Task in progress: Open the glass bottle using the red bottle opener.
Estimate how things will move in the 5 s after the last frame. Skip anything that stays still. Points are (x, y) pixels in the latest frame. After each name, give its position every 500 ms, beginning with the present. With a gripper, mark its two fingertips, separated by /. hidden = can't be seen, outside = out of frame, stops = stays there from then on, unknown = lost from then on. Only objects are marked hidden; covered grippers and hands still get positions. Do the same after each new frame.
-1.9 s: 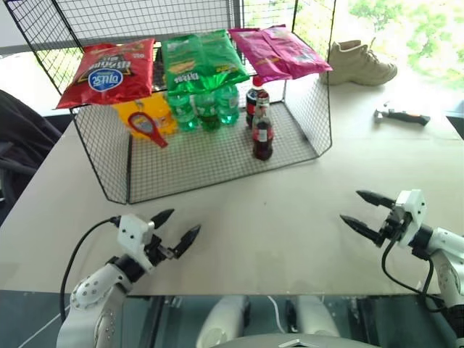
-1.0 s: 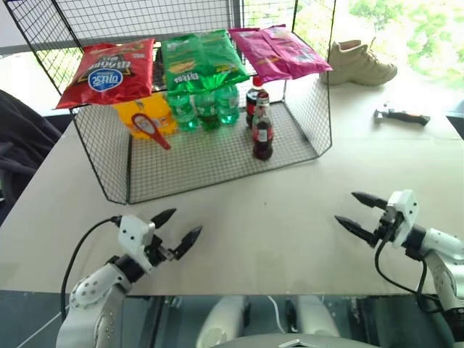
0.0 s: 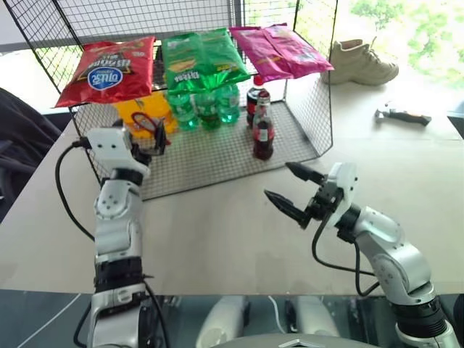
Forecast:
red bottle opener: (149, 127) (147, 128) (143, 120) (141, 117) (137, 118) (130, 119) (119, 120) (122, 121) (129, 120) (130, 120) (142, 121)
left gripper: (122, 119)/(162, 118) (122, 115)/(162, 116) (136, 116)/(150, 115) (139, 115)/(147, 114) (136, 118)/(144, 117) (128, 120)/(135, 119) (116, 120)/(123, 120) (119, 122)/(124, 123) (124, 120)/(129, 122) (125, 118)/(131, 120) (138, 121)/(143, 123)
right gripper: (285, 163)/(264, 191) (285, 163)/(263, 191) (283, 163)/(261, 191) (283, 163)/(261, 191) (283, 163)/(261, 192) (282, 163)/(260, 192) (282, 164)/(260, 192) (282, 164)/(260, 193) (282, 165)/(260, 193) (279, 163)/(258, 192) (282, 146)/(261, 176)

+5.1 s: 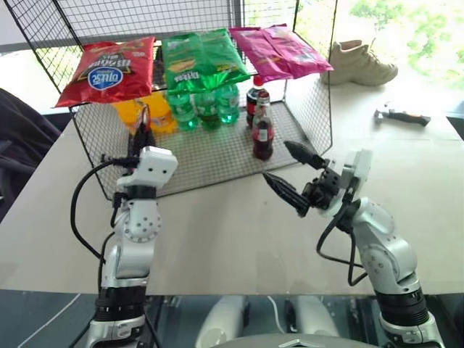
red bottle opener: (145, 122) (187, 131) (252, 163) (262, 187) (267, 199) (270, 202) (287, 193) (320, 130) (313, 132) (310, 134) (310, 135)
left gripper: (141, 122)/(146, 124) (184, 135)/(191, 136) (248, 169)/(252, 171) (256, 190)/(260, 193) (262, 200)/(266, 204) (266, 204)/(270, 207) (253, 181)/(264, 200) (231, 147)/(256, 160) (243, 136)/(268, 149) (252, 126)/(279, 139) (255, 124)/(280, 134)
right gripper: (283, 141)/(262, 173) (284, 150)/(264, 180) (283, 185)/(268, 210) (272, 210)/(267, 233) (270, 225)/(269, 231) (272, 230)/(270, 235) (285, 217)/(283, 223) (310, 149)/(307, 152) (305, 149)/(301, 153) stops

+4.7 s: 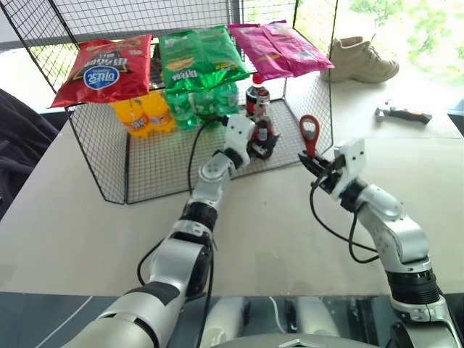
red bottle opener: (310, 135) (311, 135) (312, 135) (313, 135) (312, 133) (310, 133) (308, 133) (306, 132) (285, 136) (252, 147) (246, 152)
glass cola bottle: (262, 129) (260, 131) (257, 133) (249, 137) (236, 169) (236, 178) stops
red metal bottle cap: (263, 94) (260, 97) (256, 100) (244, 104) (230, 136) (232, 148) (235, 151) stops
left gripper: (254, 124)/(280, 134) (255, 124)/(280, 134) (256, 124)/(279, 135) (251, 128)/(273, 138) (246, 155)/(262, 173) (243, 153)/(262, 178) (242, 145)/(264, 174) (249, 143)/(266, 170) (253, 148)/(264, 167) (251, 148)/(263, 166) (248, 147)/(262, 164)
right gripper: (302, 151)/(298, 154) (304, 151)/(299, 155) (305, 151)/(301, 155) (306, 151)/(302, 154) (305, 149)/(301, 153) (303, 149)/(299, 152) (301, 148)/(297, 152) (299, 148)/(295, 151) (285, 145)/(281, 150) (262, 143)/(259, 150) (259, 144)/(259, 153)

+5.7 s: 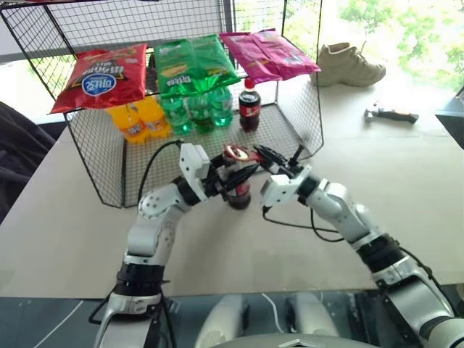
red bottle opener: (242, 154) (245, 151) (248, 149) (249, 149) (250, 148) (252, 147) (254, 146) (254, 145) (255, 143) (255, 139) (255, 138)
glass cola bottle: (237, 181) (239, 180) (241, 179) (242, 178) (243, 177) (245, 176) (246, 175) (248, 173) stops
red metal bottle cap: (233, 152) (237, 151) (239, 150) (240, 149) (242, 148) (244, 147) (245, 146) (245, 145) (245, 144) (246, 140) (246, 138)
left gripper: (245, 148)/(260, 164) (247, 146)/(261, 162) (249, 146)/(264, 162) (251, 145)/(265, 161) (251, 144)/(267, 160) (253, 143)/(268, 159) (254, 142)/(270, 158) (254, 141)/(271, 156) (254, 139)/(271, 155) (254, 137)/(270, 152) (254, 136)/(270, 151)
right gripper: (254, 145)/(255, 154) (258, 136)/(258, 145) (260, 132)/(261, 141) (261, 130)/(263, 139) (262, 129)/(264, 138) (264, 127)/(266, 136) (266, 125)/(267, 134) (266, 123)/(267, 133) (266, 123)/(268, 133) (265, 124)/(268, 135) (264, 129)/(267, 141)

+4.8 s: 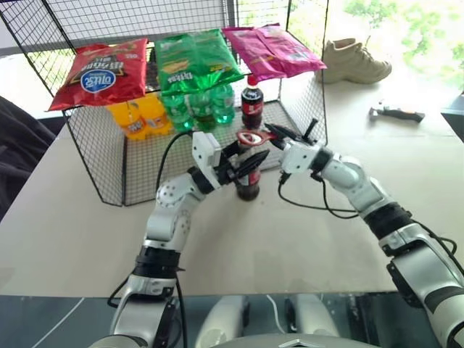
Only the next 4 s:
red bottle opener: (255, 137) (256, 142) (260, 117) (266, 105) (273, 99) (269, 106) (275, 115) (290, 137) (292, 181)
red metal bottle cap: (246, 138) (246, 141) (250, 119) (266, 129) (285, 149) stops
left gripper: (254, 135)/(270, 150) (256, 138)/(270, 152) (257, 138)/(269, 153) (256, 139)/(268, 153) (254, 139)/(267, 154) (245, 159)/(266, 183) (239, 165)/(261, 191) (228, 174)/(250, 199) (212, 183)/(232, 205)
right gripper: (265, 124)/(268, 137) (263, 138)/(264, 148) (273, 108)/(275, 118) (279, 96)/(280, 109) (283, 93)/(283, 107) (278, 101)/(277, 114) (282, 115)/(280, 125) (295, 149)/(288, 154) (293, 196)/(289, 200)

